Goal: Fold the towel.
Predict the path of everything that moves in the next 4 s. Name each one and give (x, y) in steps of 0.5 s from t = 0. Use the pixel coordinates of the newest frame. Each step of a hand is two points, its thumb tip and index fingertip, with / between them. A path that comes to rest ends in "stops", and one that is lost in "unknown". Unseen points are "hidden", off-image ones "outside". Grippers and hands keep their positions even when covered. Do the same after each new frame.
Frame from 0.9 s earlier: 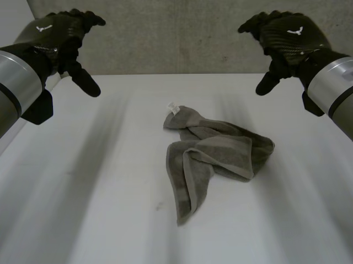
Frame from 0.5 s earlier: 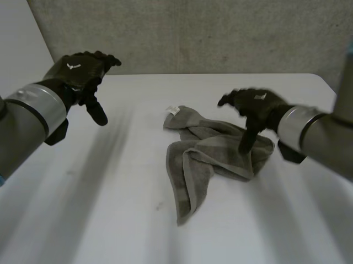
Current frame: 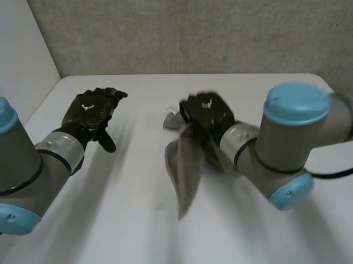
gray towel: (197, 152) (216, 106) (207, 90) (177, 129) (162, 145) (161, 145) (156, 139) (148, 130) (140, 122)
left hand: (113, 150)/(126, 95) (165, 150)/(178, 96) (129, 69)/(137, 47) (155, 132)/(170, 97) (121, 145)/(140, 102) (85, 163)/(102, 125) (81, 149)/(95, 120) (80, 96)/(92, 76) (79, 44)/(89, 31)
right hand: (193, 130)/(183, 116) (212, 34)/(197, 41) (259, 48)/(249, 38) (252, 106)/(242, 80) (251, 133)/(237, 96) (242, 157)/(222, 118) (221, 169)/(204, 130) (199, 163)/(187, 123) (176, 157)/(170, 117)

